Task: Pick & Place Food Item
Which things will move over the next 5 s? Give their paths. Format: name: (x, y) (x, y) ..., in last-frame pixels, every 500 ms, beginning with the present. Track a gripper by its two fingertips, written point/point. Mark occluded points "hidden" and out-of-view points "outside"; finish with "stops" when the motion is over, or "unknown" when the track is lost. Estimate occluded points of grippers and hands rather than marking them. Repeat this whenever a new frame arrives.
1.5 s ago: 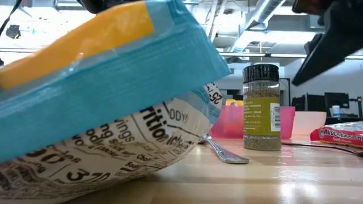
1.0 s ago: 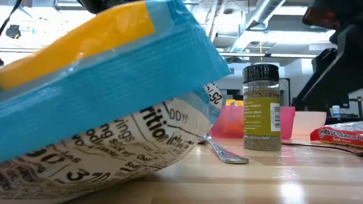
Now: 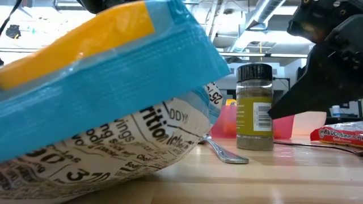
spice jar with green label and black lid: (255, 107) (249, 107) (244, 107) (244, 107) (244, 107) (243, 107) (243, 107) (243, 107) (243, 82) (240, 58) (227, 50)
robot's left gripper: (187, 38)/(187, 31) (187, 37)/(187, 31) (188, 37)/(187, 30) (188, 36)/(187, 30) (188, 36)/(187, 29) (188, 36)/(187, 29) (188, 36)/(187, 29) (188, 36)/(187, 29) (188, 33)/(187, 26) (188, 32)/(187, 25) (188, 26)/(186, 19)
robot's right gripper: (267, 115)/(269, 115) (249, 110)/(254, 111) (241, 122)/(246, 123) (224, 123)/(231, 126) (224, 123)/(231, 126) (225, 124)/(230, 125) (226, 124)/(230, 125) (226, 124)/(230, 125) (226, 103)/(230, 105) (227, 69)/(231, 72) (213, 71)/(216, 76)

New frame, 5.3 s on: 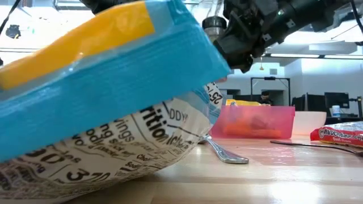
spice jar with green label and black lid: (214, 48) (210, 43) (203, 36) hidden hidden hidden hidden hidden hidden hidden hidden
robot's left gripper: (188, 26)/(186, 19) (186, 34)/(182, 20) (188, 39)/(184, 19) (180, 53)/(176, 26) (183, 49)/(177, 16) (191, 49)/(185, 16) (195, 51)/(190, 19) (197, 49)/(193, 22) stops
robot's right gripper: (202, 58)/(203, 67) (198, 54)/(199, 64) (195, 45)/(196, 57) (176, 61)/(178, 72) (170, 42)/(171, 56) (168, 40)/(169, 54) (168, 42)/(169, 56) (169, 44)/(170, 58) (169, 44)/(170, 58) (169, 41)/(170, 61) (171, 43)/(172, 64)

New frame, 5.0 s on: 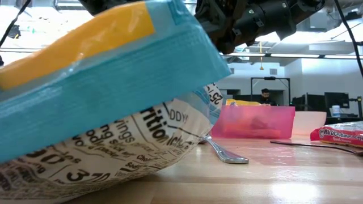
silver metal spoon: (219, 148) (211, 145) (204, 143) stops
robot's left gripper: (197, 49)/(194, 23) (196, 47)/(192, 21) (178, 49)/(176, 36) (160, 23)/(156, 10) (140, 47)/(139, 39) (127, 46)/(126, 36) (116, 51)/(115, 42) (116, 55)/(113, 47) (130, 50)/(128, 20) outside (97, 13)/outside
robot's right gripper: (171, 43)/(172, 64) (173, 50)/(175, 72) (186, 71)/(187, 86) (202, 61)/(202, 74) (207, 69)/(207, 78) (208, 72)/(209, 80) (208, 71)/(208, 79) (213, 74)/(209, 80) (218, 80)/(215, 86) (219, 81)/(215, 87) (220, 83)/(217, 88)

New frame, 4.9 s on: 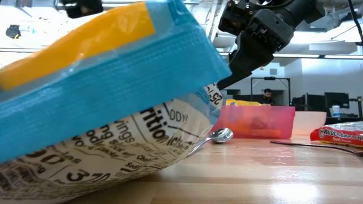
robot's left gripper: (104, 6)/outside (108, 63)/(107, 50) (137, 71)/(136, 58) (151, 54)/(152, 35) (171, 39)/(174, 17) (143, 72)/(147, 58) (112, 75)/(115, 67) outside outside (125, 0)/outside (123, 62)/(124, 60)
robot's right gripper: (221, 83)/(217, 89) (220, 83)/(217, 89) (220, 83)/(217, 89) (221, 84)/(218, 90) (221, 84)/(218, 90) (221, 84)/(218, 90) (223, 86)/(220, 92) (223, 87)/(220, 92) stops

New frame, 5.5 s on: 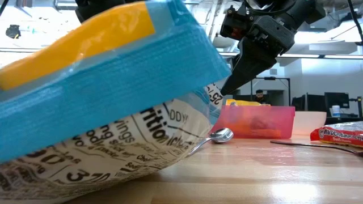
robot's left gripper: (130, 63)/(129, 61) (127, 65)/(126, 53) (129, 97)/(125, 80) (132, 99)/(129, 85) (121, 131)/(119, 126) (120, 138)/(115, 137) (121, 138)/(117, 137) (123, 138)/(120, 137) (124, 137)/(121, 136) (124, 137)/(121, 136) (124, 123)/(121, 119)

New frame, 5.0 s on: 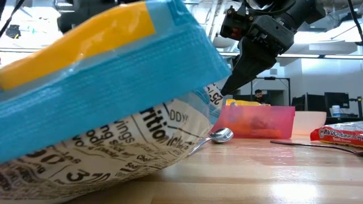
robot's left gripper: (124, 123)/(121, 119) (133, 37)/(133, 21) (134, 36)/(138, 29) (119, 61)/(126, 56) (111, 70)/(120, 66) (101, 70)/(111, 63) (92, 68)/(103, 61) (91, 66)/(102, 58) (87, 75)/(100, 70) (96, 87)/(110, 82) (97, 88)/(112, 85)
robot's right gripper: (225, 89)/(222, 94) (224, 88)/(221, 93) (223, 86)/(220, 92) (223, 86)/(220, 92) (223, 86)/(220, 92) (223, 87)/(220, 92) (221, 86)/(218, 91) (215, 83)/(213, 88) stops

